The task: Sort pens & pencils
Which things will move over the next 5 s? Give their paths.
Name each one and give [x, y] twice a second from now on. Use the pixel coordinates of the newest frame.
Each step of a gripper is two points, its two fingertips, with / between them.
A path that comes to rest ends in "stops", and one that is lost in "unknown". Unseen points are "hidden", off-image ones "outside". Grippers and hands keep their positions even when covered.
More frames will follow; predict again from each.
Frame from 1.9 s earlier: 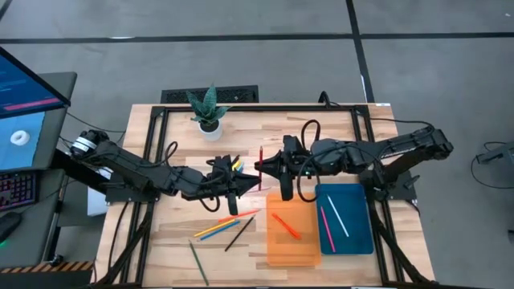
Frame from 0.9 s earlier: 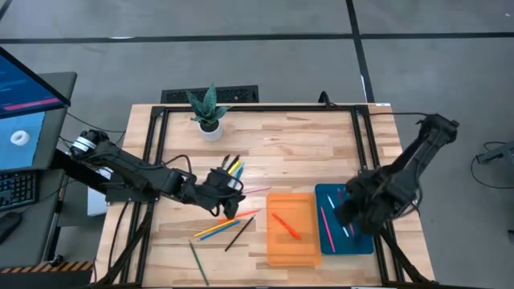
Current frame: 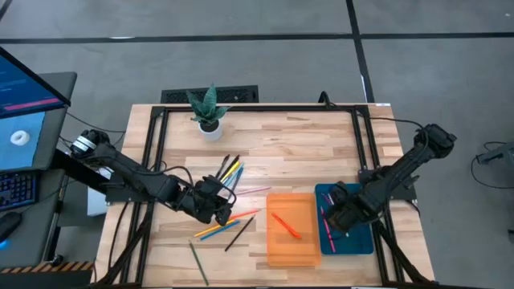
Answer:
robot's left gripper: [229, 202]/[233, 206] [228, 203]/[233, 206] [228, 202]/[233, 205] [229, 200]/[233, 203] [231, 213]/[236, 216] [236, 214]/[240, 217] [237, 210]/[241, 213] [237, 208]/[241, 211] [235, 201]/[239, 206] [237, 207]/[243, 216] [240, 207]/[243, 217]
robot's right gripper: [337, 209]/[343, 204] [323, 191]/[330, 183] [319, 177]/[326, 170] [316, 176]/[322, 169] [297, 164]/[301, 157] [291, 142]/[296, 136] [291, 139]/[295, 133] [290, 138]/[295, 132] [300, 156]/[303, 148] [313, 183]/[315, 175] [324, 189]/[326, 182]

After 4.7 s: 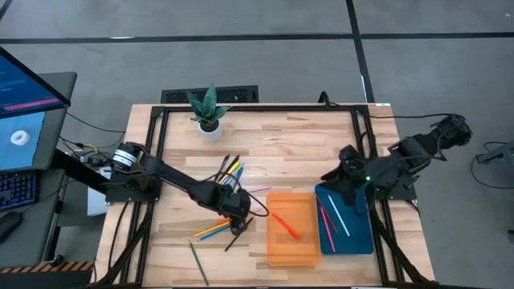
slim orange pen: [239, 215] hidden hidden hidden [265, 240] stops
yellow pencil: [214, 228] [214, 228] [214, 228] [214, 228] [214, 228] hidden hidden [214, 228] hidden hidden [237, 191]
blue pencil: [219, 230] [219, 230] [219, 230] [219, 230] [219, 230] hidden hidden [222, 234] [225, 238] stops
orange tray: [293, 230] [295, 233] [297, 237] stops
robot's left gripper: [240, 209]/[244, 218] [238, 207]/[240, 216] [240, 211]/[240, 212] [264, 206]/[264, 206] [267, 192]/[267, 192] [225, 226]/[229, 235] [209, 224]/[214, 235] [206, 222]/[210, 232] [206, 225]/[206, 227] [213, 222]/[213, 222] [239, 191]/[239, 191]
robot's right gripper: [319, 185]/[322, 178] [325, 191]/[327, 184] [325, 191]/[327, 184] [324, 186]/[326, 179] [322, 187]/[324, 179] [320, 198]/[322, 189] [319, 199]/[321, 190] [320, 200]/[322, 191] [320, 200]/[322, 192] [320, 199]/[322, 191] [303, 188]/[306, 179]

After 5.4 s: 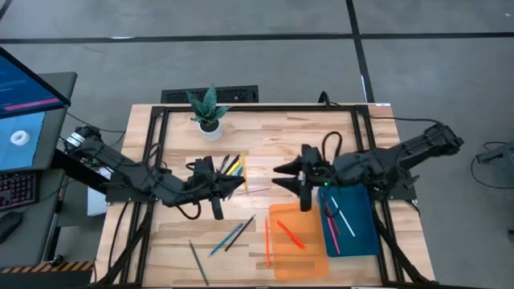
yellow pencil: [245, 173] [245, 171] [246, 171] [266, 153] [295, 175] [324, 197] [346, 216] [339, 218] stops
robot's left gripper: [245, 179]/[245, 179] [246, 176]/[246, 176] [246, 176]/[246, 176] [245, 177]/[245, 177] [240, 185]/[240, 185] [237, 191]/[237, 191] [230, 194]/[230, 194] [219, 221]/[220, 224] [193, 263]/[189, 272] [202, 253]/[192, 267] [203, 252]/[194, 263]
robot's right gripper: [272, 180]/[274, 169] [251, 173]/[252, 160] [239, 173]/[239, 165] [259, 155]/[260, 153] [342, 184]/[343, 183] [351, 214]/[352, 214] [345, 213]/[348, 212] [341, 215]/[349, 211] [337, 214]/[347, 209] [336, 217]/[345, 212] [335, 218]/[344, 213]

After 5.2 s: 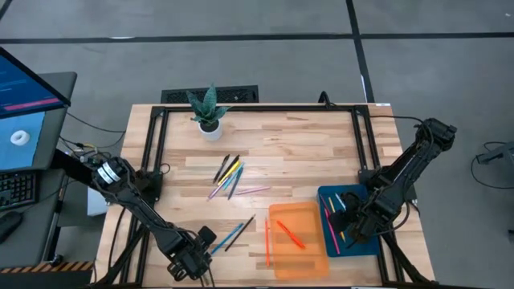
green pencil: [198, 262] [207, 257] [215, 252] [229, 235] [251, 201] [272, 166] [278, 160] [281, 161] [283, 159] [309, 165] [338, 201]
robot's left gripper: [201, 251]/[194, 260] [198, 253]/[198, 253] [203, 253]/[203, 253] [231, 224]/[231, 224] [266, 190]/[266, 190] [271, 170]/[271, 170] [279, 165]/[279, 166] [281, 166]/[281, 166] [282, 165]/[282, 165] [277, 169]/[279, 176] [262, 189]/[265, 196]
robot's right gripper: [335, 218]/[344, 214] [335, 219]/[344, 214] [334, 219]/[343, 214] [315, 207]/[320, 200] [291, 184]/[293, 174] [288, 166]/[290, 154] [280, 166]/[282, 153] [277, 164]/[279, 151] [278, 158]/[278, 156] [300, 141]/[300, 140] [331, 207]/[331, 206]

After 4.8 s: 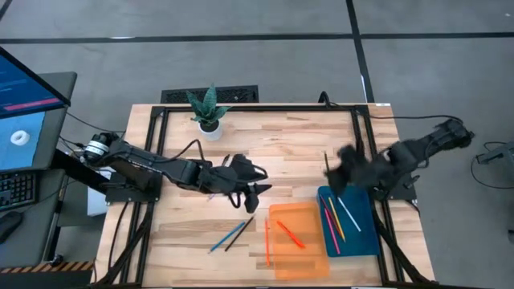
green pencil: [328, 170] [343, 218] [344, 221] [345, 221] [349, 226] [345, 225] [331, 213] [325, 204] hidden hidden hidden
robot's left gripper: [268, 179]/[271, 187] [254, 196]/[257, 203] [241, 202]/[245, 209] [228, 218]/[233, 224] [223, 224]/[228, 230] [223, 225]/[228, 231] [223, 224]/[228, 230] [223, 224]/[229, 230] [224, 222]/[230, 228] [224, 234]/[229, 240] [221, 238]/[226, 245]
robot's right gripper: [324, 173]/[325, 172] [342, 217]/[343, 217] [344, 218]/[348, 216] [338, 217]/[349, 211] [342, 223]/[353, 217] [340, 224]/[353, 216] [324, 207]/[336, 199] [317, 198]/[329, 189] [311, 200]/[323, 191] [318, 203]/[328, 195] [321, 202]/[329, 193]

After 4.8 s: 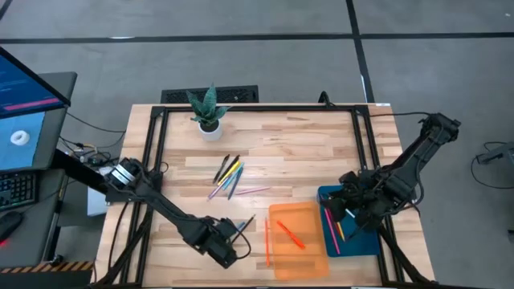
blue pencil: [226, 237] [226, 237] [226, 237] [235, 230] [250, 203] [264, 185] [275, 176] [286, 167] [300, 167] [314, 168] [328, 169]
robot's left gripper: [223, 241]/[228, 248] [218, 238]/[222, 244] [215, 240]/[216, 241] [226, 239]/[226, 239] [247, 208]/[247, 208] [269, 186]/[269, 186] [287, 178]/[287, 178] [287, 178]/[287, 178] [287, 176]/[287, 176] [284, 177]/[285, 179] [262, 184]/[267, 190]
robot's right gripper: [320, 202]/[329, 193] [321, 202]/[329, 193] [321, 204]/[329, 194] [319, 204]/[328, 194] [296, 196]/[299, 183] [288, 177]/[289, 163] [287, 176]/[289, 161] [285, 169]/[286, 159] [285, 166]/[285, 165] [288, 156]/[288, 155] [325, 171]/[325, 171]

